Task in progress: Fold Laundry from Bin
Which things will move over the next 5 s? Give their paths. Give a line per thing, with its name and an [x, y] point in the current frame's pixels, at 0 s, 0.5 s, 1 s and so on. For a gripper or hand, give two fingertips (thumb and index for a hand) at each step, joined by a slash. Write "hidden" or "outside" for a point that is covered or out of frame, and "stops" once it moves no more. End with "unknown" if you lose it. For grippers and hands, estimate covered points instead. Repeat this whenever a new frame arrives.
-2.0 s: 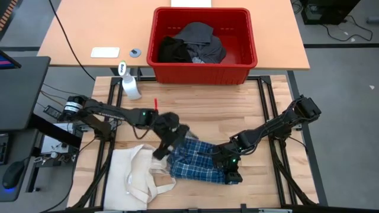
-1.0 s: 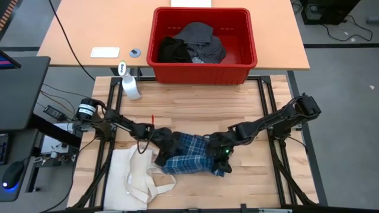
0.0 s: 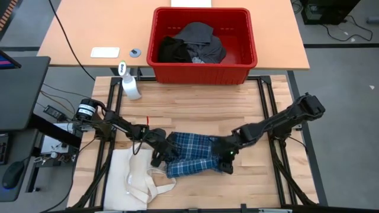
blue plaid shorts: [195, 154] [196, 154] [199, 161] [199, 161] [199, 162] [200, 162] [200, 163] [200, 168] [201, 172] [203, 171] [205, 170]
robot's left gripper: [178, 157]/[175, 163] [178, 157]/[175, 163] [178, 157]/[175, 163] [179, 155]/[176, 161] [181, 152]/[179, 159] [181, 152]/[179, 159] [180, 153]/[178, 159] [180, 153]/[177, 159] [176, 164]/[172, 169] [183, 155]/[179, 162] [195, 159]/[193, 166]
robot's right gripper: [219, 171]/[219, 166] [214, 166]/[214, 158] [202, 185]/[198, 176] [194, 189]/[192, 175] [192, 196]/[193, 182] [197, 192]/[197, 180] [202, 191]/[202, 180] [204, 190]/[204, 189] [203, 199]/[203, 199] [210, 196]/[210, 195] [208, 193]/[208, 192]

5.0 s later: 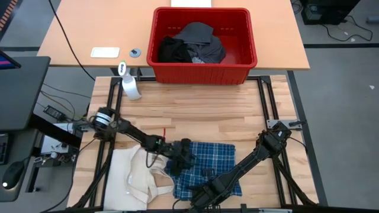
blue plaid shorts: [205, 170] [204, 169] [202, 163] [201, 160] [201, 160] [199, 158] [196, 153] [193, 147] [189, 146] stops
robot's left gripper: [195, 159]/[193, 166] [193, 160]/[191, 167] [193, 161]/[191, 168] [190, 161]/[188, 168] [183, 151]/[181, 158] [174, 146]/[174, 153] [173, 147]/[173, 154] [173, 148]/[173, 155] [173, 147]/[173, 154] [165, 144]/[165, 151] [174, 144]/[174, 152]
robot's right gripper: [208, 193]/[208, 192] [206, 188]/[206, 188] [208, 162]/[208, 161] [207, 157]/[207, 156] [207, 158]/[208, 157] [202, 152]/[202, 152] [198, 146]/[198, 145] [192, 135]/[192, 135] [186, 133]/[186, 132] stops

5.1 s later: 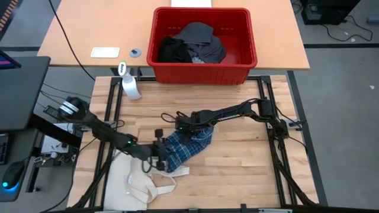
blue plaid shorts: [187, 146] [188, 143] [189, 140] [188, 138] [185, 137] [183, 137] [181, 137] [179, 138] [179, 134] [179, 129] [179, 125]
robot's left gripper: [177, 145]/[178, 152] [177, 142]/[177, 149] [175, 143]/[176, 149] [173, 143]/[174, 150] [172, 144]/[172, 151] [168, 144]/[168, 151] [166, 146]/[166, 153] [166, 150]/[166, 157] [168, 143]/[168, 150] [167, 127]/[167, 134] [166, 122]/[166, 127]
robot's right gripper: [184, 131]/[185, 130] [184, 135]/[185, 132] [188, 131]/[190, 124] [196, 109]/[200, 102] [193, 131]/[195, 124] [194, 126]/[198, 120] [200, 118]/[204, 114] [198, 117]/[202, 112] [191, 130]/[194, 124] [193, 133]/[197, 128] [188, 138]/[192, 133]

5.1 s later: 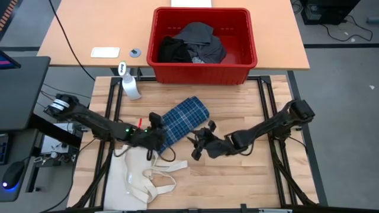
dark gray garment: [201, 43] [201, 43] [201, 43] [201, 43] [201, 43] [201, 43] [201, 42] [199, 40] [201, 39] [223, 90] [222, 133]
human hand: outside outside outside [219, 173]/[231, 159] [216, 163]/[226, 150] [219, 162]/[225, 150] [223, 168]/[229, 156] [230, 186]/[243, 175] outside outside outside
robot's left gripper: [168, 123]/[168, 130] [176, 129]/[176, 137] [170, 109]/[172, 116] [162, 90]/[166, 96] [162, 88]/[166, 94] [161, 86]/[165, 92] [161, 86]/[165, 92] [161, 87]/[165, 92] [161, 84]/[165, 89] [166, 93]/[169, 100] [173, 124]/[171, 132]
robot's right gripper: [187, 136]/[190, 130] [189, 89]/[193, 83] [205, 43]/[210, 40] [201, 39]/[206, 34] [199, 40]/[205, 34] [203, 50]/[206, 47] [202, 32]/[202, 32] [197, 12]/[197, 11] outside [242, 35]/[242, 35] [220, 87]/[221, 85]

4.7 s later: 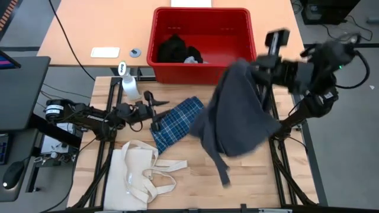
dark gray garment: [235, 116] [214, 144] [210, 142] [205, 140] [200, 138] [200, 138] [200, 139] [200, 140] [200, 138] [198, 133] [193, 129]
robot's left gripper: [170, 103]/[172, 111] [174, 131]/[171, 139] [174, 130]/[173, 140] [173, 138]/[171, 148] stops
robot's right gripper: [241, 66]/[241, 65] [216, 95]/[217, 93] [211, 116]/[213, 106] [200, 143]/[200, 133] [196, 165]/[192, 158] [196, 177]/[191, 166] [199, 171]/[195, 162] [199, 161]/[198, 155] [192, 152]/[192, 152] [196, 109]/[197, 108] [195, 92]/[197, 89]

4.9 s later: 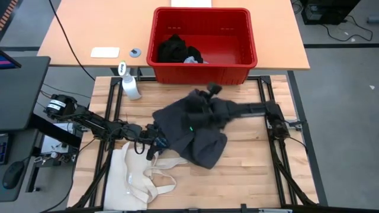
robot's left gripper: [172, 140]/[170, 149] [166, 149]/[164, 157] [167, 157]/[163, 166] [172, 120]/[174, 129] [168, 116]/[171, 124] [172, 135]/[171, 145] [174, 137]/[174, 145] [196, 148]/[196, 156] [210, 138]/[211, 147] [206, 129]/[207, 138] [208, 136]/[208, 136]
robot's right gripper: [196, 89]/[197, 88] [198, 101]/[201, 95] [198, 103]/[201, 97] [175, 123]/[176, 114] [182, 137]/[183, 127] [202, 147]/[204, 139] [215, 142]/[219, 135] [220, 141]/[225, 135] [223, 117]/[229, 112] [225, 120]/[230, 116] [222, 125]/[227, 120]

